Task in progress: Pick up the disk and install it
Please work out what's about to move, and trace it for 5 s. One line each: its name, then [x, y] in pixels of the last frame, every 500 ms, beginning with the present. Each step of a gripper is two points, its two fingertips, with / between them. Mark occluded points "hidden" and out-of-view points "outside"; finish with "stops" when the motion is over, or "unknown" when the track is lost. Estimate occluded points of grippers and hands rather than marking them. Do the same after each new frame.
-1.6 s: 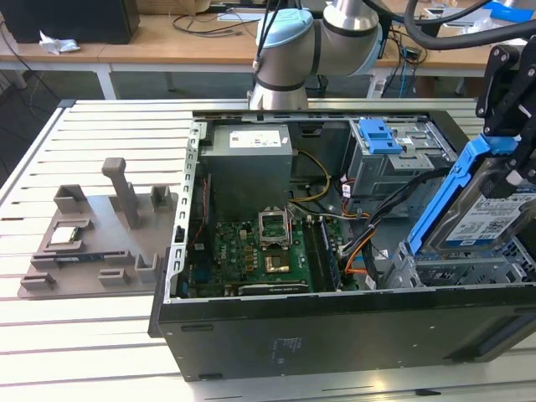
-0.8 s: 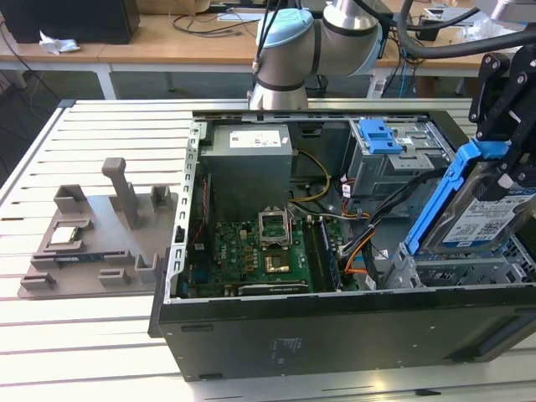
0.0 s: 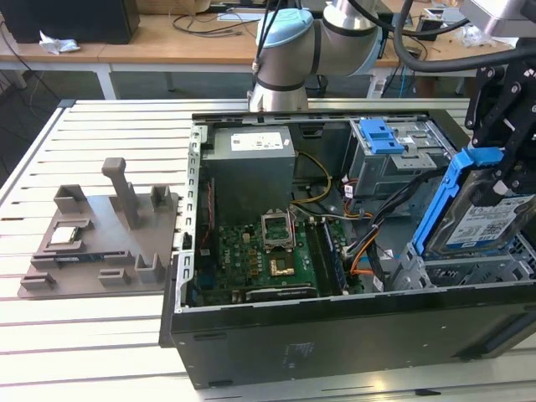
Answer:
hard disk in blue caddy: [484, 206] [483, 207] [482, 209] [481, 210] [481, 207] [485, 198] [489, 188] [491, 182] [484, 180] [480, 181] [477, 184]
black robot gripper: [482, 203]/[478, 191] [479, 205]/[475, 193] [475, 207]/[472, 195] [472, 209]/[469, 197] [473, 206]/[470, 194] [479, 195]/[476, 183] [485, 184]/[482, 172] [489, 178]/[486, 166] [481, 175]/[478, 164] [477, 177]/[473, 165] [473, 180]/[470, 168]

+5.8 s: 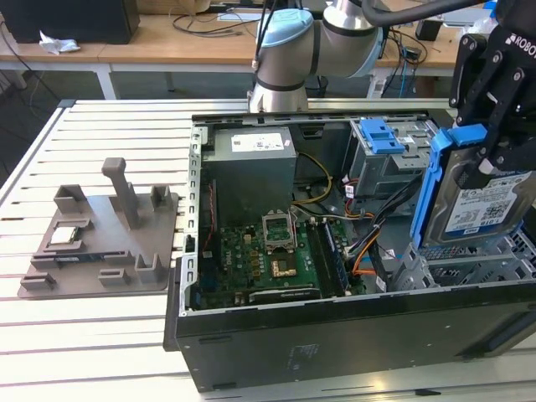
hard disk in blue caddy: [474, 189] [475, 192] [479, 188] [478, 186] [468, 189] [464, 192] [465, 192] [470, 192] [477, 186] [484, 183] [496, 185]
black robot gripper: [470, 186]/[466, 174] [471, 189]/[467, 177] [474, 185]/[471, 173] [473, 183]/[469, 171] [461, 185]/[457, 174] [457, 188]/[453, 176] [460, 189]/[456, 177] [470, 188]/[467, 176] [481, 181]/[478, 170] [490, 178]/[487, 167] [502, 180]/[499, 168]

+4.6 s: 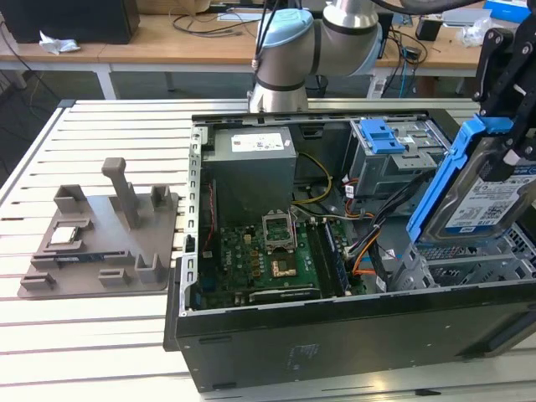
hard disk in blue caddy: [486, 183] [497, 185] [503, 187] [505, 189] [505, 193] [502, 198] [499, 203] [496, 207] [494, 211] [492, 214] [479, 229]
black robot gripper: [492, 178]/[488, 167] [504, 180]/[500, 169] [510, 182]/[506, 170] [511, 186]/[508, 174] [510, 190]/[507, 179] [506, 196]/[503, 184] [503, 201]/[499, 189] [499, 206]/[496, 195] [496, 210]/[493, 198] [494, 213]/[491, 201] [493, 212]/[487, 200]

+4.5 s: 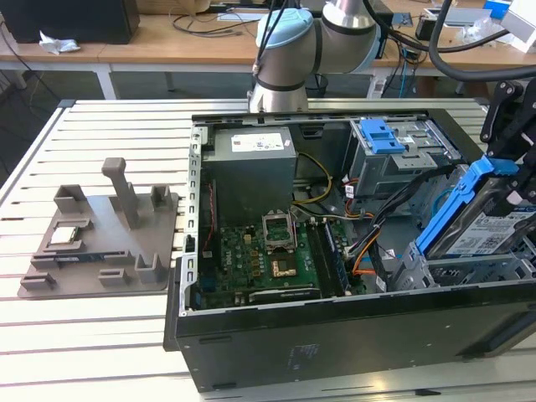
hard disk in blue caddy: [492, 214] [479, 229] [465, 244] [452, 258] [450, 261] stops
black robot gripper: [494, 213]/[491, 201] [493, 212]/[487, 200] [492, 211]/[482, 200] [491, 210]/[478, 199] [491, 214]/[479, 204] [490, 219]/[480, 211] [490, 224]/[482, 217] [486, 230]/[480, 224] [477, 237]/[471, 231] [468, 245]/[462, 238] [459, 252]/[453, 245]

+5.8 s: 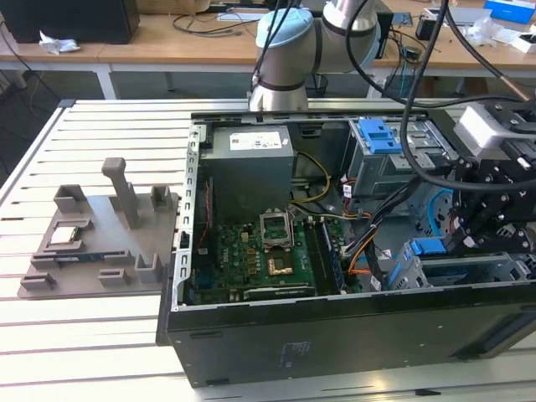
black robot gripper: [454, 252]/[448, 245] [467, 238]/[461, 232] [480, 223]/[473, 217] [489, 210]/[482, 203] [489, 210]/[482, 203] [490, 209]/[484, 203] [496, 206]/[489, 200] [506, 201]/[499, 195] [500, 197]/[493, 190] [495, 196]/[488, 188] [494, 200]/[484, 189]

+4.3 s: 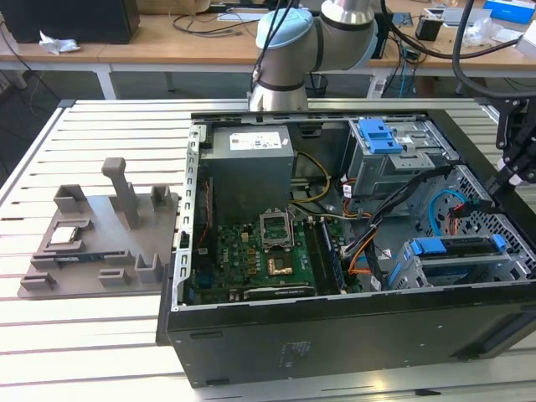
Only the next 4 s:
black robot gripper: [496, 194]/[489, 188] [495, 199]/[486, 188] [494, 203]/[482, 189] [492, 208]/[479, 190] [491, 212]/[475, 191] [488, 217]/[471, 197] [487, 215]/[472, 199] [486, 220]/[475, 210] [486, 226]/[478, 221]

